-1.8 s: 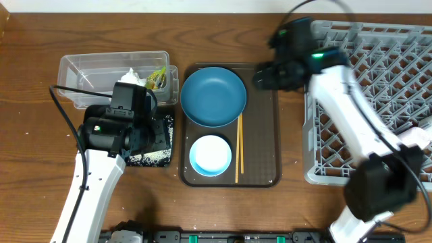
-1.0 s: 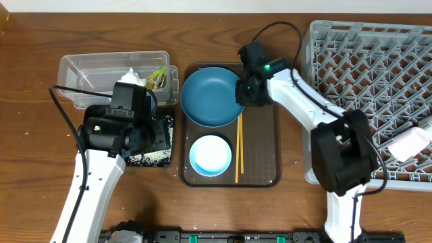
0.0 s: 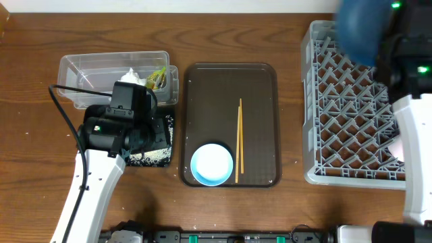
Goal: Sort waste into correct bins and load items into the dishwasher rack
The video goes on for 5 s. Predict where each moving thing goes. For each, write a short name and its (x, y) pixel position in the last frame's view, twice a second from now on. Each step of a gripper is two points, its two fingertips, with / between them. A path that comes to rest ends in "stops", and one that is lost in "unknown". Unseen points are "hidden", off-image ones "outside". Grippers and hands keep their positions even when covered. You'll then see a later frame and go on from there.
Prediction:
small light blue bowl: (212, 164) (212, 164) (212, 164) (212, 164) (212, 164) (212, 164) (212, 164) (212, 164) (212, 166) (227, 140) (306, 84)
robot's right gripper: (429, 30)/(429, 30) outside outside outside outside (425, 40)/outside (292, 75)/(317, 70) (230, 141)/(247, 131) (225, 164)/(231, 161) (234, 153)/(234, 153) (337, 68)/(337, 68)

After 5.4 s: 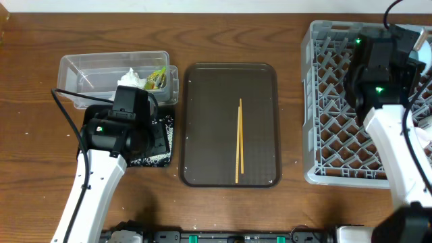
small light blue bowl: (419, 56) (408, 84) (390, 84) (366, 91) (363, 92) (363, 92) (363, 92) (363, 92) (363, 92) hidden hidden
wooden chopstick: (242, 136) (242, 136) (242, 136) (242, 136) (242, 136) (244, 136) (245, 136) (245, 135) (254, 133) (331, 101) (329, 111)
robot's right gripper: (426, 65)/(426, 65) (417, 84)/(417, 84) (394, 86)/(395, 86) (348, 99)/(365, 95) (270, 88)/(288, 84) (238, 134)/(246, 132) (242, 142)/(250, 140) (246, 145)/(248, 145) (258, 139)/(258, 139) (329, 114)/(329, 114) (329, 122)/(329, 122)

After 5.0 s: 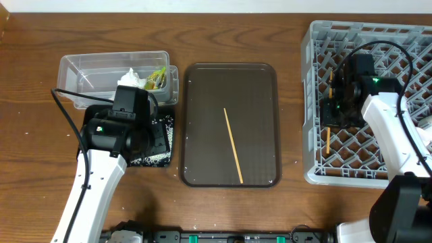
wooden chopstick: (233, 146) (233, 146) (233, 146) (232, 146) (251, 131) (317, 104) (324, 108) hidden hidden hidden hidden
robot's left gripper: (148, 145)/(167, 141) (148, 145)/(167, 141) (148, 144)/(167, 140) (148, 144)/(167, 140) (148, 144)/(167, 140) (148, 143)/(167, 140) (148, 143)/(167, 140) (154, 138)/(173, 136) (157, 157)/(176, 157) (139, 154)/(173, 160) (134, 157)/(170, 165)
robot's right gripper: (329, 122)/(329, 122) (317, 114)/(328, 115) (251, 120)/(263, 116) (230, 153)/(237, 151) (249, 142)/(249, 142) (327, 106)/(327, 106) (321, 116)/(325, 116) (309, 101)/(340, 104) (304, 117)/(338, 119) (312, 144)/(349, 142) (311, 175)/(347, 173)

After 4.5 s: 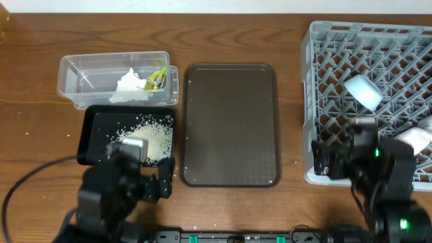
robot's left gripper: (139, 154)/(173, 160) (134, 157)/(170, 165) (135, 157)/(170, 165) (135, 157)/(171, 165) (135, 157)/(171, 165) (135, 157)/(171, 165) (134, 157)/(170, 165) (126, 156)/(161, 157) (130, 138)/(163, 139) stops
robot's right gripper: (312, 144)/(349, 142) (311, 175)/(347, 173) (311, 175)/(347, 173) (312, 154)/(350, 149) (308, 141)/(345, 134) stops

